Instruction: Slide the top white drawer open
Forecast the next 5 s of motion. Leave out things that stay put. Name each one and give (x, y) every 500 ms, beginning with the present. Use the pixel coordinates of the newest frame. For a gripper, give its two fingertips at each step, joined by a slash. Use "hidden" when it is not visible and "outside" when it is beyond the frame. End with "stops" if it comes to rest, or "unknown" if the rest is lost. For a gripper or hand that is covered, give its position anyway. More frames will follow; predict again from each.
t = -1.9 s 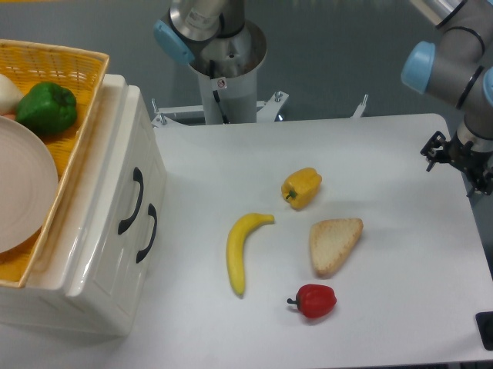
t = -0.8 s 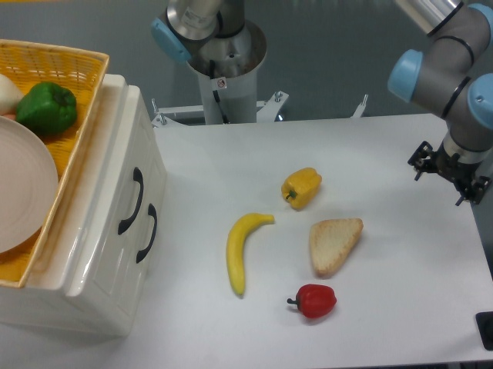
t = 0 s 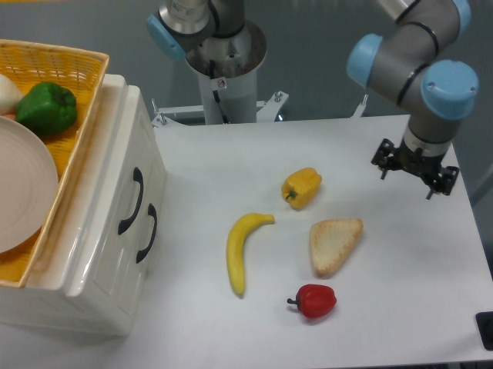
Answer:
gripper: (430, 195)/(387, 176) (375, 187)/(332, 175) (322, 189)/(276, 179) (277, 180)/(231, 169) (242, 185)/(195, 174) (219, 197)/(172, 187) (197, 204)/(149, 196) (185, 206)/(138, 195) (183, 207)/(136, 197) stops

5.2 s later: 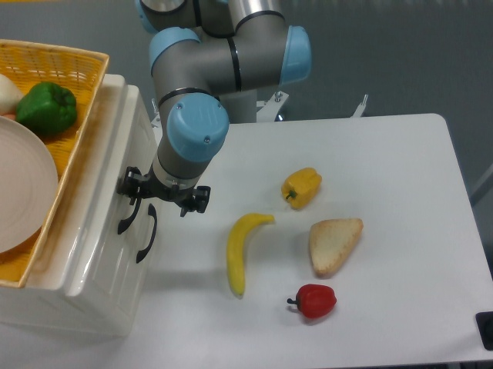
white drawer with black handle: (48, 195) (47, 195) (47, 194) (50, 193) (54, 193) (61, 195) (72, 196) (85, 198) (97, 200) (109, 201) (120, 202)
gripper: (182, 211)/(136, 200) (179, 214)/(133, 203) (182, 214)/(136, 203) (185, 213)/(140, 201) (188, 213)/(142, 201) (195, 215)/(150, 202) (206, 216)/(161, 204) (217, 217)/(172, 205) (229, 222)/(183, 210) (241, 222)/(196, 210) (254, 221)/(209, 210)

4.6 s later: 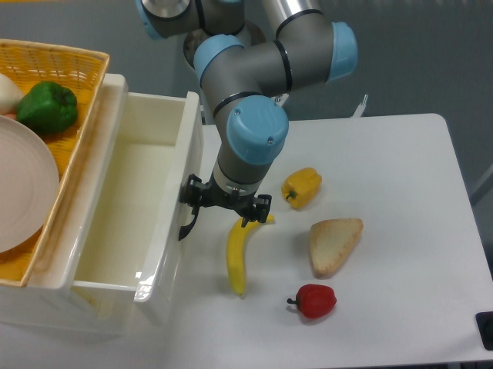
white drawer with black handle: (110, 201) (121, 202) (130, 202) (138, 202) (143, 203) (146, 205) (147, 207) stops
gripper: (242, 222)/(196, 210) (255, 221)/(211, 210) (258, 221)/(213, 210) (265, 219)/(221, 209) (273, 220)/(228, 211) (272, 222)/(228, 213) (274, 225)/(231, 216) (280, 228)/(238, 219) (312, 224)/(267, 211) (371, 230)/(324, 216) (422, 217)/(381, 197)

